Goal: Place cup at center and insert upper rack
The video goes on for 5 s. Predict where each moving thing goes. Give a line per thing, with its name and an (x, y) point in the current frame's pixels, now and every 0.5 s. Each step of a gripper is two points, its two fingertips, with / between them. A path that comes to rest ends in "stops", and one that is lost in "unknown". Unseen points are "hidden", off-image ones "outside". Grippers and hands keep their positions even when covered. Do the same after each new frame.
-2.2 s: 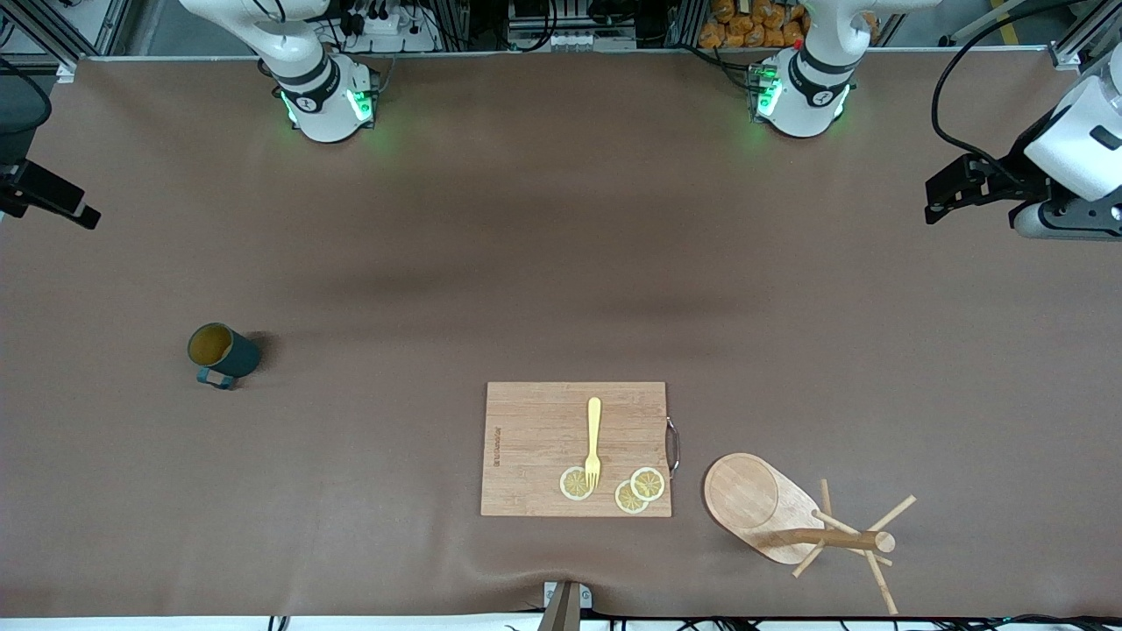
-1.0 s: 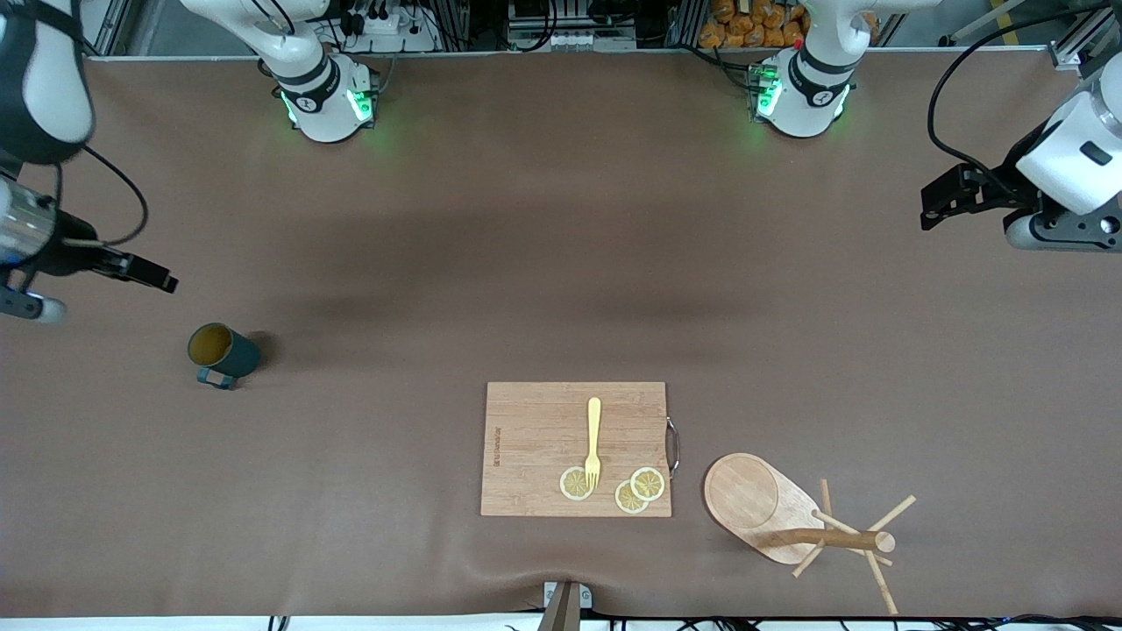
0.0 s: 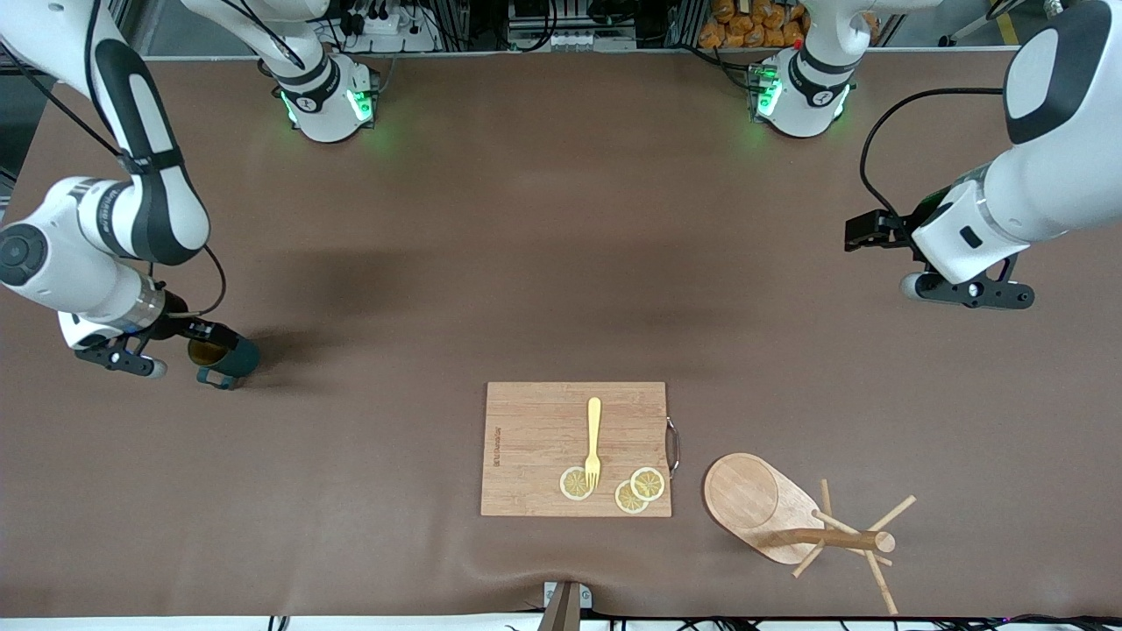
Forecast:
dark teal cup: (223, 354) (223, 354) (233, 350) (267, 341) (355, 321) (462, 295) (550, 273) (592, 267) stops
robot's left gripper: (848, 246)/(911, 253) (837, 252)/(899, 260) (827, 252)/(888, 262) (826, 254)/(887, 263) (829, 265)/(891, 275) (846, 275)/(911, 284) (843, 275)/(908, 284) (842, 274)/(907, 284) (840, 274)/(905, 283) (839, 274)/(904, 284) (817, 270)/(881, 278)
robot's right gripper: (189, 332)/(232, 344) (215, 342)/(246, 350) (242, 345)/(243, 345) (274, 338)/(276, 338) (371, 326)/(373, 327) (473, 302)/(474, 304) (559, 288)/(560, 290) (601, 283)/(601, 284) (605, 285)/(607, 289) (590, 268)/(606, 304) (565, 252)/(582, 300)

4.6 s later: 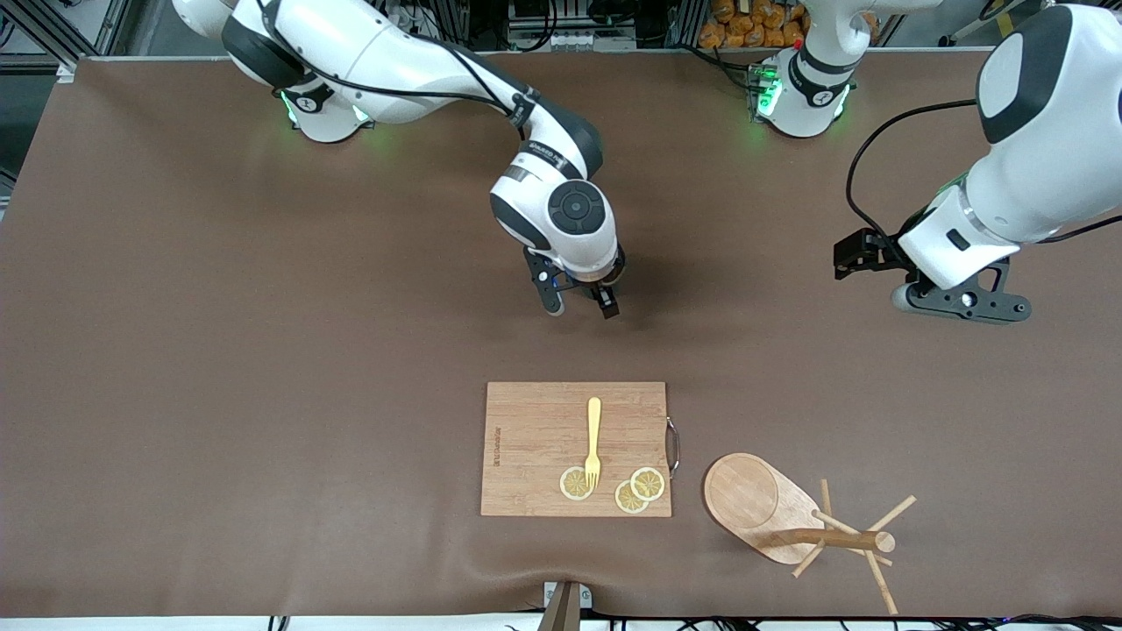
robot's left gripper: (838, 274)/(902, 283) (812, 269)/(877, 277) (761, 258)/(825, 262) (654, 238)/(716, 235) (560, 223)/(612, 213) (523, 231)/(569, 218) (522, 255)/(564, 235) (529, 277)/(569, 257) (533, 298)/(574, 281) (543, 311)/(581, 295) (557, 314)/(569, 309)
robot's right gripper: (588, 265)/(606, 305) (557, 250)/(574, 298) (459, 259)/(486, 310) (345, 277)/(386, 320) (274, 288)/(326, 317) (210, 304)/(268, 321) (171, 324)/(235, 336) (164, 335)/(227, 347) (107, 339)/(172, 343) (84, 355)/(148, 353) (80, 305)/(144, 305)

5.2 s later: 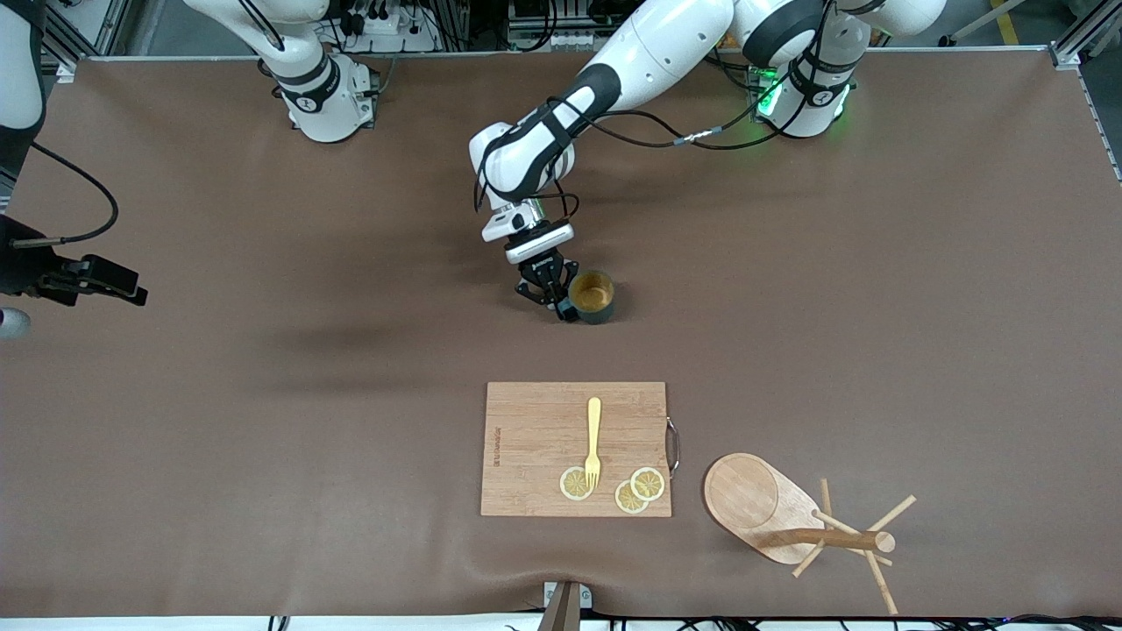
dark teal cup: (591, 296) (592, 301) (637, 316) (715, 402) (714, 461) (717, 497) (728, 490) (739, 483) (760, 473) (757, 472) (788, 487)
robot's left gripper: (562, 316)/(565, 314) (560, 324)/(562, 323) (592, 345)/(594, 343) (695, 437)/(695, 434) (721, 521)/(720, 518) (706, 534)/(705, 531) (738, 542)/(737, 540) (713, 515)/(714, 513) (722, 487)/(723, 485) (725, 488)/(725, 486) (759, 502)/(759, 500)
robot's right gripper: (78, 299)/(142, 299) (71, 293)/(137, 293) (64, 288)/(131, 288) (69, 283)/(135, 283) (60, 271)/(127, 271) (51, 263)/(120, 264) (52, 256)/(122, 260) stops

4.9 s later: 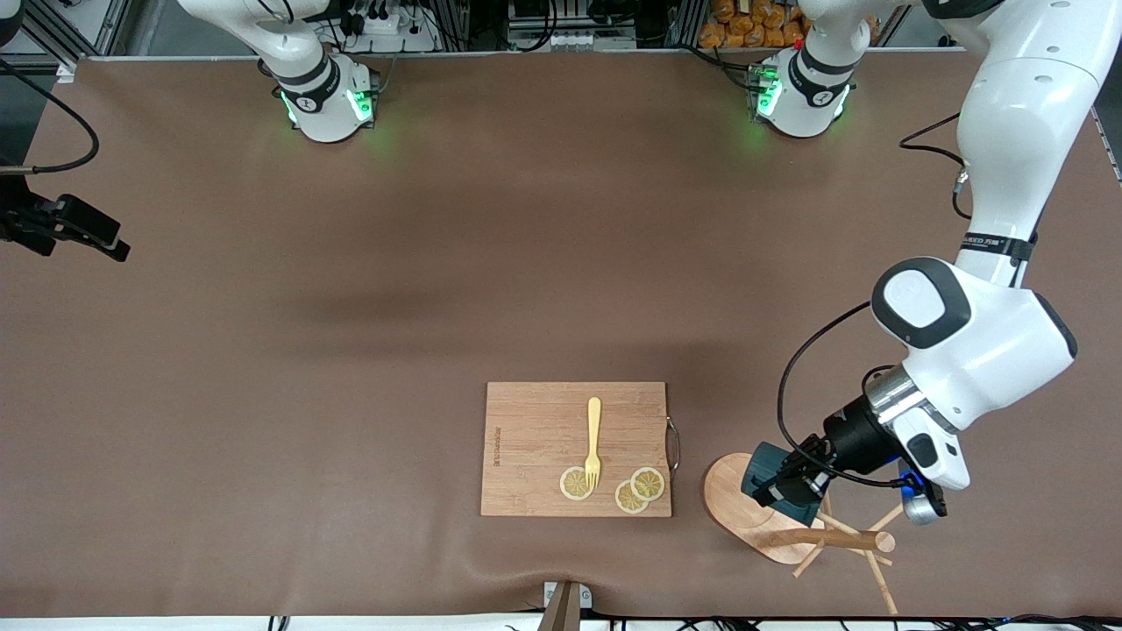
dark teal cup: (784, 484) (798, 495) (813, 507) (812, 517) stops
robot's left gripper: (758, 501)/(758, 499) (797, 528)/(796, 525) (815, 543)/(813, 540) (823, 545)/(821, 543) (858, 567)/(835, 532) (898, 558)/(866, 512) (907, 482)/(914, 446) (918, 386)/(966, 371) (924, 304)/(990, 306) (930, 240)/(1004, 245) (934, 213)/(1008, 212)

